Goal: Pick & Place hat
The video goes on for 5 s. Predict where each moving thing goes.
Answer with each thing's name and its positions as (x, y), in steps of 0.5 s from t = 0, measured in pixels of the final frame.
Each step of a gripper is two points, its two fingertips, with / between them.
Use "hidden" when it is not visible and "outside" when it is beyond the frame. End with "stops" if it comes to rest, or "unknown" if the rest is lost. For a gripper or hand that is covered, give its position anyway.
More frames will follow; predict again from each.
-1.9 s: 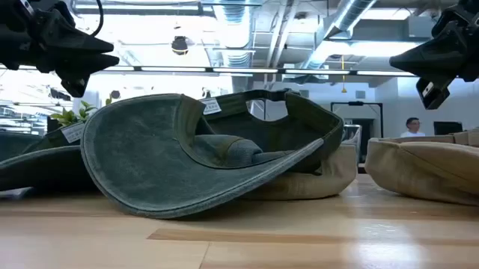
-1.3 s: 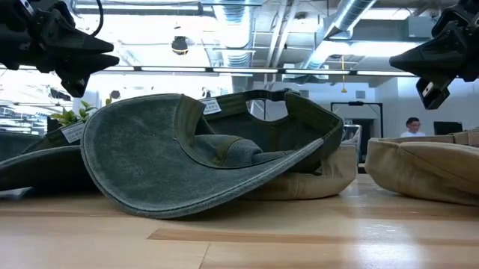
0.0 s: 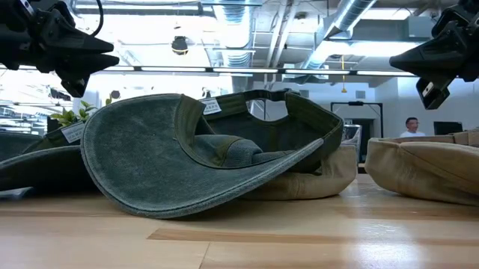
robot's left gripper: (118, 61)/(114, 50) (119, 61)/(114, 50) (119, 61)/(114, 50) (119, 61)/(114, 50) (119, 61)/(114, 50) (118, 61)/(114, 50) (119, 59)/(114, 48) (125, 36)/(123, 25) (133, 28)/(124, 16) (185, 57)/(180, 46) (195, 51)/(193, 37)
robot's right gripper: (391, 63)/(391, 63) (391, 63)/(391, 63) (391, 63)/(391, 63) (391, 63)/(391, 63) (391, 63)/(391, 63) (388, 65)/(388, 65) (374, 72)/(374, 72) (367, 62)/(367, 62) (374, 33)/(374, 33) (363, 22)/(363, 22) (359, 16)/(359, 16)

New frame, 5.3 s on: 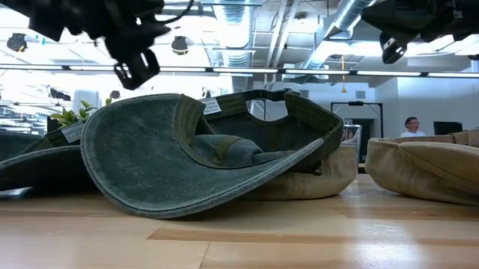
dark green baseball cap: (208, 149) (208, 149) (208, 149) (208, 149) (209, 150) (209, 151) (209, 151) (204, 151) (229, 114) (253, 58) (253, 25)
robot's left gripper: (166, 31)/(156, 3) (154, 79)/(153, 56) (143, 97)/(145, 76) (134, 129)/(137, 110) (143, 119)/(145, 100) (149, 109)/(151, 88) (152, 110)/(155, 90) (150, 142)/(154, 124) (164, 123)/(165, 119) (183, 77)/(183, 74) (200, 24)/(200, 22)
robot's right gripper: (362, 15)/(362, 15) (359, 17)/(359, 17) (359, 19)/(359, 19) (360, 21)/(360, 21) (360, 23)/(360, 23) (360, 23)/(360, 23) (360, 23)/(360, 23) (360, 23)/(360, 23) (360, 23)/(360, 23) (360, 23)/(360, 23) (347, 19)/(347, 19)

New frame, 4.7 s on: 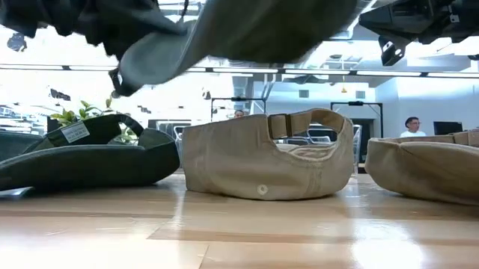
dark green baseball cap: (251, 19) (254, 30) (312, 37) (312, 41) (306, 30) (301, 26) stops
robot's left gripper: (186, 36)/(186, 34) (211, 44)/(211, 43) (257, 54)/(258, 53) (256, 52)/(257, 51) (250, 35)/(250, 33) (246, 36)/(247, 35) stops
robot's right gripper: (359, 20)/(359, 20) (354, 6)/(354, 6) (331, 13)/(331, 13) (286, 23)/(286, 23) (312, 33)/(312, 33) (304, 15)/(304, 15) outside outside outside outside outside

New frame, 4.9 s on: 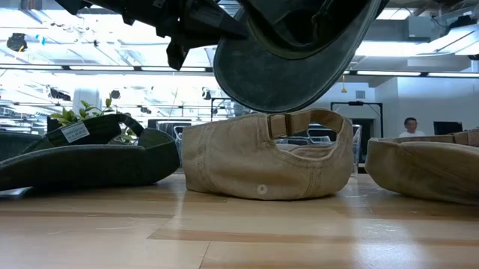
dark green baseball cap: (301, 29) (301, 29) (301, 29) (301, 29) (300, 29) (299, 31) (298, 32) (299, 34) (298, 34) (296, 28) (303, 11)
robot's right gripper: outside outside outside outside/(297, 7) outside/(285, 14) outside/(280, 17) outside/(290, 19) (273, 20)/(282, 35) outside outside outside

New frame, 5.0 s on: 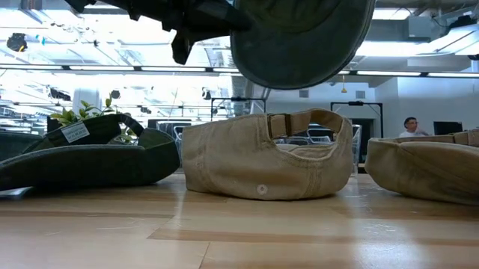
dark green baseball cap: (303, 11) (296, 55) (296, 60) (291, 32) (289, 25) (285, 29) (283, 33) (285, 40) stops
robot's left gripper: (244, 44)/(245, 42) (238, 65)/(239, 63) (240, 61)/(240, 59) (238, 35)/(238, 33) (234, 23)/(234, 20) (233, 26)/(234, 24) (226, 42)/(227, 41) (231, 43)/(231, 42) stops
robot's right gripper: outside outside outside outside (309, 32)/(310, 33) outside outside outside outside (311, 13)/(317, 21) (309, 14)/(313, 24)

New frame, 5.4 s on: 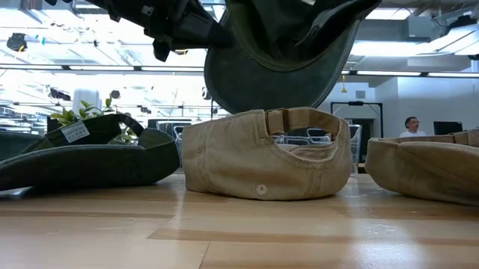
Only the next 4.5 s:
dark green baseball cap: (285, 43) (283, 66) (332, 61) (320, 69) (320, 87) (315, 96) (316, 103) (314, 113) (306, 132) (303, 138)
tan baseball cap: (267, 155) (267, 155) (278, 155) stops
robot's left gripper: (231, 43)/(232, 42) (229, 50)/(233, 45) (228, 54)/(232, 48) (231, 48)/(235, 41) (234, 40)/(238, 32) stops
robot's right gripper: (307, 23)/(307, 24) (307, 20)/(307, 20) (314, 1)/(314, 1) (315, 31)/(315, 31) (308, 49)/(308, 49) (305, 61)/(305, 61) (314, 71)/(314, 71) (306, 71)/(306, 71) (289, 102)/(289, 102) (292, 107)/(293, 105)

